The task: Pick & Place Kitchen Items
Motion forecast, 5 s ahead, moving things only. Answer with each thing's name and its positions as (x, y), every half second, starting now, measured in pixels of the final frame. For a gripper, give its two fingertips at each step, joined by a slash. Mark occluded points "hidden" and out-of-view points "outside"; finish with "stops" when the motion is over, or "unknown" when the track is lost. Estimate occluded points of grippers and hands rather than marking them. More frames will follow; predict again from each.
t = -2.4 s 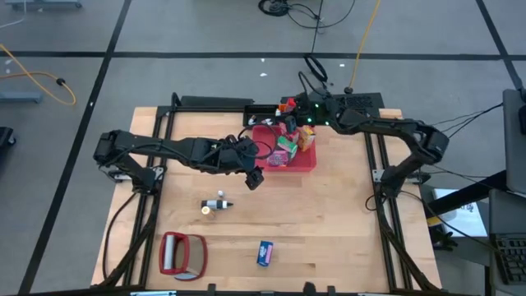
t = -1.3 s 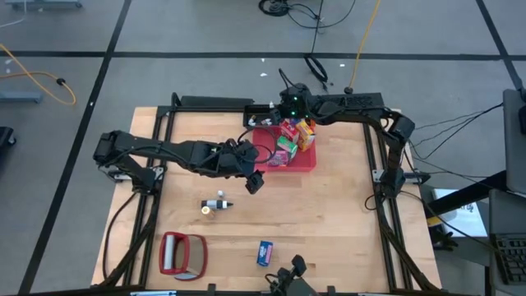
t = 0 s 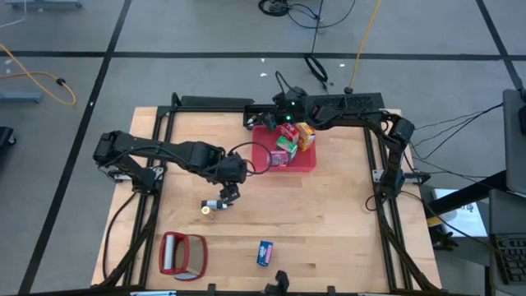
robot's left gripper: (225, 169)/(233, 187) (215, 173)/(223, 190) (213, 182)/(220, 198) (216, 185)/(224, 199) (215, 185)/(224, 199) (215, 186)/(223, 199) (217, 192)/(220, 197) (218, 194)/(219, 195) (210, 189)/(211, 190) (207, 170)/(208, 171) (210, 150)/(211, 151)
robot's right gripper: (258, 117)/(261, 114) (248, 129)/(250, 126) (243, 144)/(245, 140) (240, 154)/(242, 149) (240, 157)/(242, 152) (240, 157)/(242, 152) (240, 157)/(242, 152) (240, 157)/(242, 152) (241, 157)/(243, 152) (242, 157)/(244, 152) (238, 164)/(238, 159)

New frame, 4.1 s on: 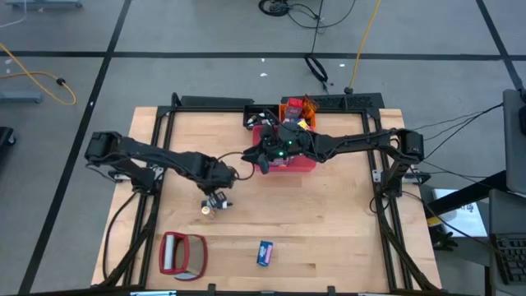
small white-capped bottle: hidden hidden (218, 141) hidden hidden hidden hidden hidden hidden hidden (251, 120)
robot's left gripper: (209, 187)/(210, 188) (206, 165)/(207, 166) (212, 146)/(213, 147) (225, 136)/(226, 137) (238, 124)/(239, 125) (244, 115)/(245, 116) (247, 117)/(249, 118) (247, 118)/(249, 118) (245, 116)/(249, 118) (243, 117)/(250, 122) (229, 131)/(235, 137)
robot's right gripper: (242, 157)/(244, 152) (242, 157)/(244, 152) (238, 168)/(238, 163) (250, 190)/(248, 182) (256, 205)/(253, 197) stops

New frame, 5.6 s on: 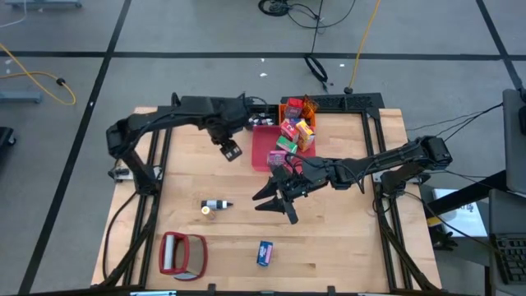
black and white nozzle bottle: (216, 204) (216, 204) hidden hidden hidden hidden hidden hidden hidden hidden (226, 185)
robot's left gripper: (222, 143)/(227, 150) (213, 164)/(217, 174) (207, 185)/(210, 196) (213, 199)/(214, 211) (215, 199)/(215, 210) (216, 201)/(216, 211) (218, 197)/(219, 207) (218, 199)/(218, 208) (221, 200)/(222, 209) (222, 198)/(223, 202) (228, 187)/(229, 191)

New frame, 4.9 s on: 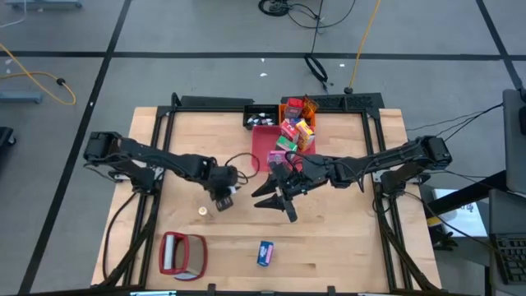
black and white nozzle bottle: (226, 192) (228, 162) (230, 136) (235, 119) (244, 111) (251, 105) (251, 105) (251, 105) (251, 107) (263, 113) (265, 114)
robot's left gripper: (226, 192)/(227, 196) (229, 164)/(231, 168) (233, 133)/(236, 136) (231, 113)/(235, 115) (242, 104)/(246, 107) (252, 102)/(256, 104) (252, 101)/(255, 103) (253, 104)/(256, 105) (252, 103)/(257, 106) (251, 104)/(258, 107) (255, 109)/(262, 114)

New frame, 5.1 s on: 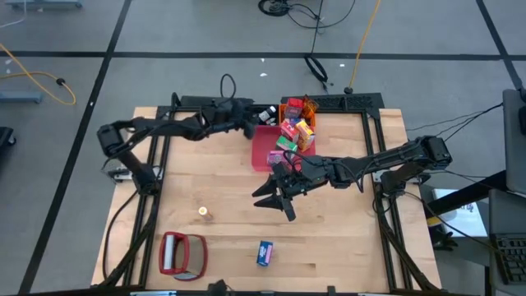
clear bottle with cream cap: (205, 213) (205, 213) (205, 213) (205, 213) (205, 213) (205, 213) hidden hidden hidden hidden (216, 188)
robot's left gripper: (255, 113)/(261, 119) (244, 139)/(247, 148) (227, 174)/(227, 184) (206, 204)/(205, 214) (202, 205)/(201, 216) (202, 203)/(201, 215) (204, 205)/(203, 217) (206, 205)/(205, 217) (205, 208)/(204, 215) (207, 201)/(207, 208) (214, 180)/(215, 187)

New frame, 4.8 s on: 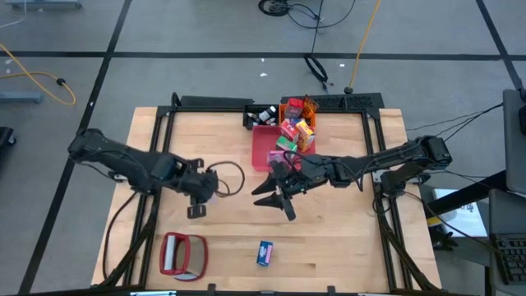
clear bottle with cream cap: (210, 197) (224, 173) hidden hidden hidden hidden hidden hidden hidden hidden (249, 108)
robot's left gripper: (208, 191)/(208, 198) (219, 166)/(220, 173) (227, 143)/(230, 150) (238, 124)/(240, 130) (245, 115)/(248, 119) (249, 105)/(253, 109) (249, 105)/(253, 109) (248, 105)/(253, 109) (245, 103)/(255, 110) (246, 107)/(254, 116) (232, 105)/(242, 113)

